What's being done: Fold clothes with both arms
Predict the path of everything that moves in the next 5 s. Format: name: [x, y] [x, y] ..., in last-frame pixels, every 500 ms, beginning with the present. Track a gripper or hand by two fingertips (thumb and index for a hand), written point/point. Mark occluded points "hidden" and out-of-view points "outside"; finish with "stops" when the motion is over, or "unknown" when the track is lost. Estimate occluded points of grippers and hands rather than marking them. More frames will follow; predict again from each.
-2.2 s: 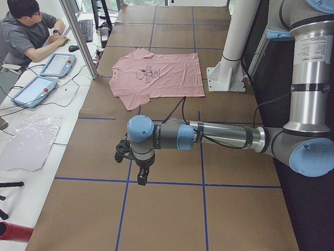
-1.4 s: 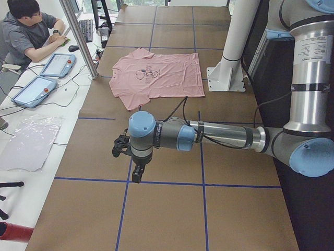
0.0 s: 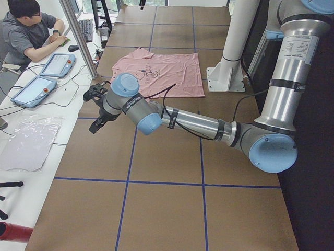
human hand on the right: [50, 40]/[52, 43] [50, 40]/[52, 43] [50, 40]/[52, 43] [52, 39]/[55, 42] [60, 36]/[64, 39] [66, 34]/[70, 38] stops
robot's left gripper: [94, 131]/[108, 118] [96, 129]/[109, 117] [96, 128]/[109, 116] [96, 128]/[110, 116] [97, 128]/[111, 117] [97, 128]/[111, 117] [97, 128]/[111, 117] [97, 128]/[111, 117] [97, 128]/[111, 117] [98, 128]/[112, 116] [111, 117]/[122, 106]
robot's right gripper: [142, 12]/[141, 8] [134, 36]/[135, 31] [137, 47]/[137, 43] [139, 49]/[140, 45] [141, 50]/[141, 46] [141, 49]/[141, 48] [140, 48]/[140, 48] [138, 50]/[138, 50] [138, 60]/[138, 60] [134, 59]/[136, 54] [131, 41]/[131, 35]

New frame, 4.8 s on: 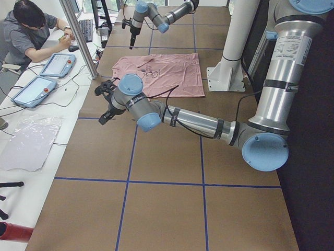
robot's left gripper: [104, 122]/[117, 111] [118, 111]/[126, 99] [126, 108]/[128, 100] [126, 113]/[127, 106] [127, 113]/[128, 107] [127, 112]/[128, 107] [128, 111]/[129, 107] [129, 110]/[129, 107] [129, 107]/[129, 107] [131, 94]/[131, 93] [133, 85]/[133, 85]
robot's right gripper: [131, 50]/[132, 44] [133, 28]/[132, 23] [139, 16]/[137, 13] stops

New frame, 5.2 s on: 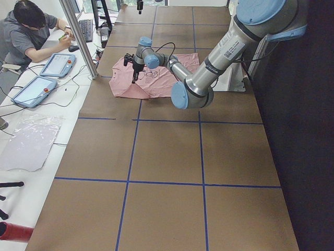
robot's left gripper: [133, 83]/[133, 83] [133, 82]/[133, 82] [136, 77]/[137, 72] [148, 77]/[150, 67] [172, 77]/[174, 66] [194, 85]/[194, 74] [204, 94]/[203, 87] [205, 97]/[203, 91] [204, 98]/[203, 92] [204, 95]/[204, 94] [204, 94]/[204, 94]
robot's right gripper: [140, 15]/[139, 11] [140, 15]/[139, 11] [141, 15]/[140, 12] [154, 25]/[154, 22] [175, 36]/[176, 32] [190, 46]/[191, 42] [195, 48]/[195, 44] stops

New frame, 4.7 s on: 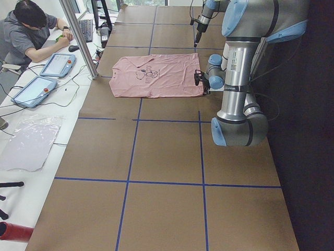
pink printed T-shirt: [157, 76] [157, 76] [157, 76] [157, 76] [157, 76] [157, 76] [157, 76] [157, 75] [163, 74] [165, 74] [159, 77]
robot's left gripper: [204, 95]/[204, 95] [204, 94]/[204, 94] [202, 94]/[202, 94] [202, 93]/[202, 93] [201, 93]/[201, 93] [201, 94]/[201, 93] [201, 94]/[201, 93] [202, 89]/[202, 89] [209, 73]/[209, 73] [204, 67]/[204, 67] [180, 71]/[180, 71]
robot's right gripper: [195, 48]/[195, 44] [194, 48]/[195, 45] [194, 51]/[195, 48] [194, 54]/[194, 51] [194, 56]/[195, 53] [196, 57]/[196, 54] [196, 55]/[196, 55] [196, 53]/[196, 53] [201, 37]/[201, 37] [199, 28]/[199, 28] [181, 34]/[181, 34]

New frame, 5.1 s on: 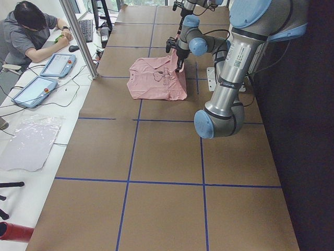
pink printed T-shirt: [159, 77] [156, 78] [153, 79] [153, 79] [152, 79] [152, 79] [152, 79] [152, 79] [152, 79] [152, 79] [149, 82]
robot's left gripper: [177, 72]/[177, 72] [159, 76]/[159, 76] [142, 83]/[142, 83] [132, 93]/[132, 93] [127, 95]/[132, 87] [147, 96]/[151, 86] [168, 100]/[169, 92] [171, 100]/[172, 94] [173, 99]/[173, 96] [175, 98]/[175, 97] [170, 98]/[170, 98]
robot's right gripper: [178, 34]/[178, 34] [161, 39]/[161, 39] [146, 43]/[147, 43] [137, 52]/[138, 50] [135, 53]/[138, 47] [137, 50]/[139, 43] stops

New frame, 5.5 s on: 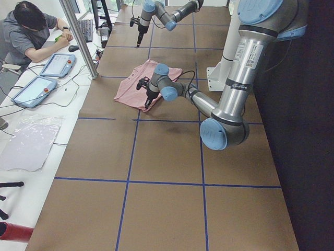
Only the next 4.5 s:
pink printed T-shirt: [146, 85] [136, 92] [132, 94] stops
robot's left gripper: [146, 108]/[146, 108] [111, 112]/[111, 111] [99, 110]/[100, 110] [97, 112]/[104, 106] [98, 111]/[105, 103] stops
robot's right gripper: [138, 48]/[140, 42] [138, 48]/[140, 42] [138, 49]/[140, 43] [141, 58]/[144, 54] [150, 69]/[154, 65] [155, 75]/[159, 71] [157, 77]/[160, 73] [158, 78]/[161, 74] [158, 78]/[161, 74] [158, 77]/[159, 76]

